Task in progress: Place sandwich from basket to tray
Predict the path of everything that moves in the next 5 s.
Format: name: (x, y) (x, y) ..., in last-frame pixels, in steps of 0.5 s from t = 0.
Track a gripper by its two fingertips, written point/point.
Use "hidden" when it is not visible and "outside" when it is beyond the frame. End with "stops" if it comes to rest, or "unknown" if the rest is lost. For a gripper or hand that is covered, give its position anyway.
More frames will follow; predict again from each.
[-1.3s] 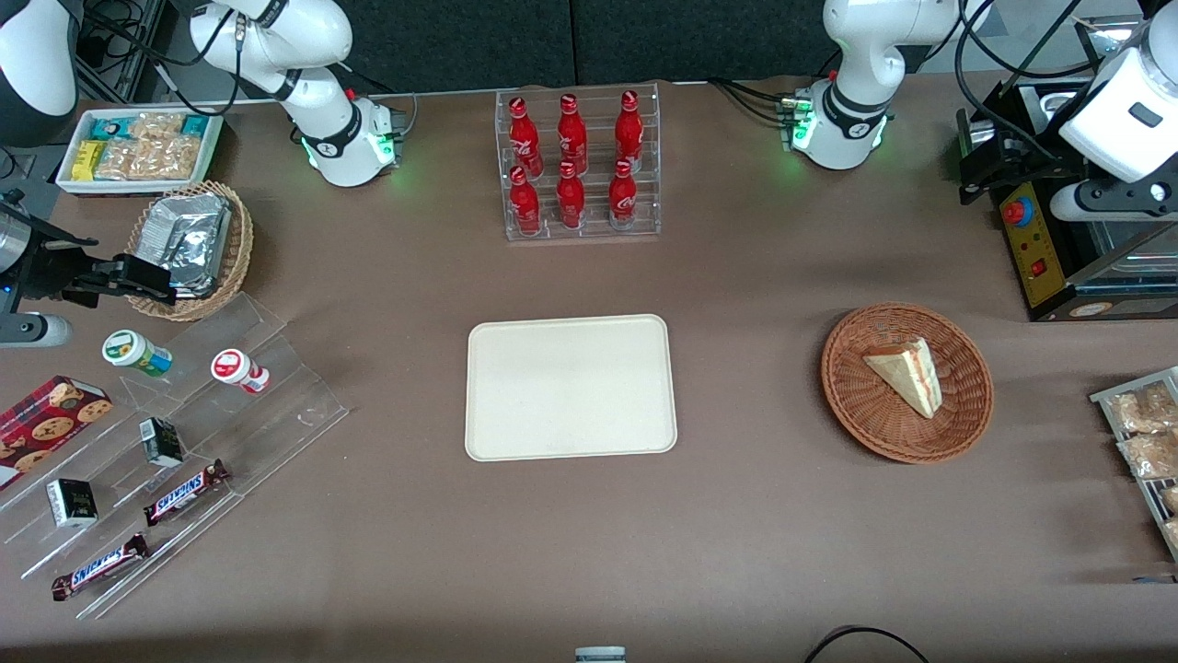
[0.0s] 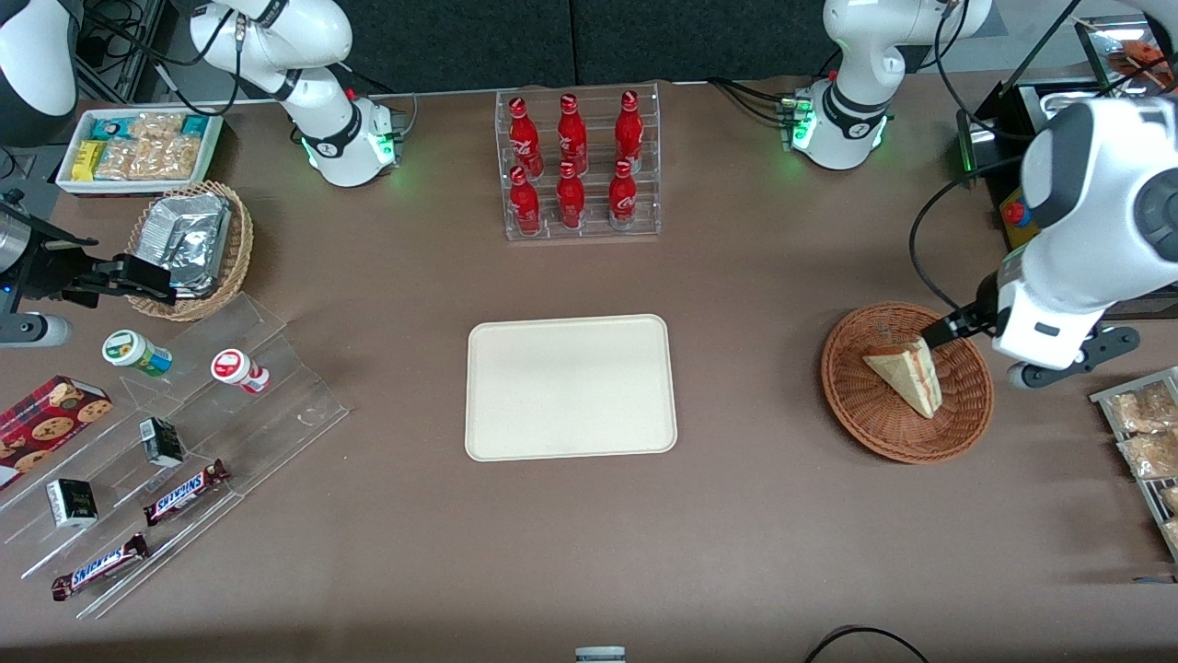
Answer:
triangular sandwich: (907, 374) (907, 374) (907, 374) (907, 374) (907, 373) (904, 369) (879, 364) (798, 361) (689, 367) (613, 374) (608, 371)
gripper: (934, 339)/(994, 313) (920, 363)/(965, 331) (906, 367)/(944, 335) (891, 364)/(927, 335) (898, 366)/(916, 349) (902, 365)/(909, 358) (885, 339)/(893, 334) (784, 328)/(792, 323) (676, 339)/(684, 336) (609, 348)/(617, 347) (605, 350)/(613, 349)

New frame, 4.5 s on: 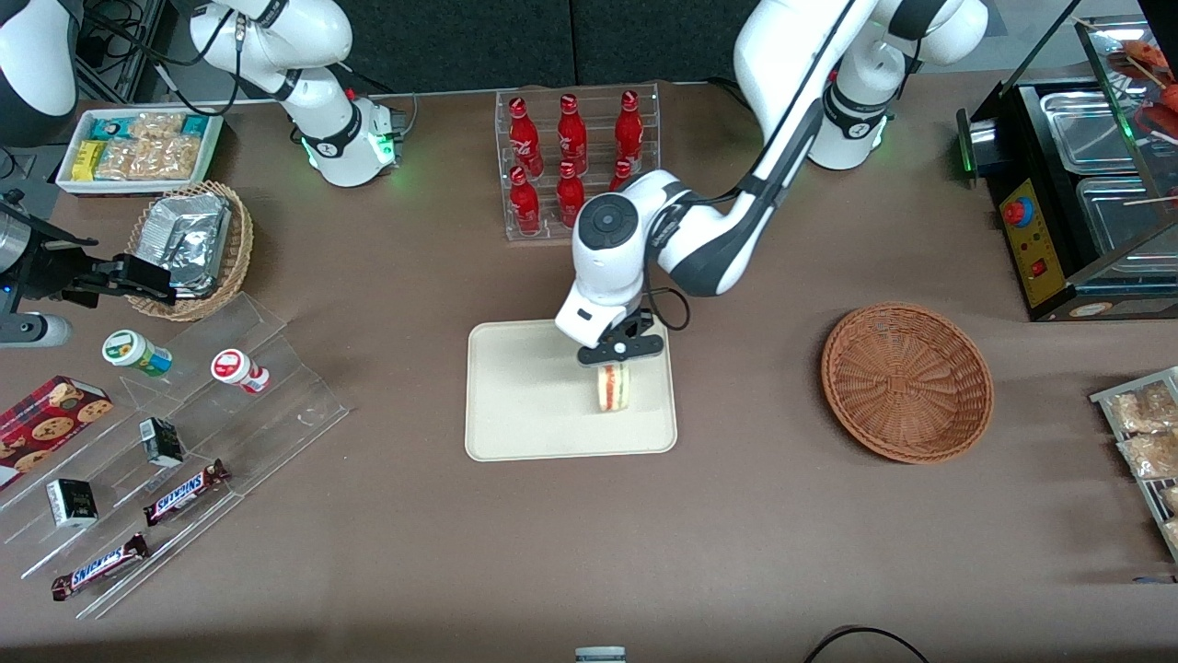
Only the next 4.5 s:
gripper: (609, 348)/(617, 347) (605, 350)/(613, 349) (602, 346)/(613, 345) (584, 347)/(627, 342) (624, 319)/(684, 305) (721, 289)/(787, 263) (847, 271)/(922, 248) (968, 234)/(1050, 223) (996, 215)/(1078, 211) (992, 215)/(1074, 211)

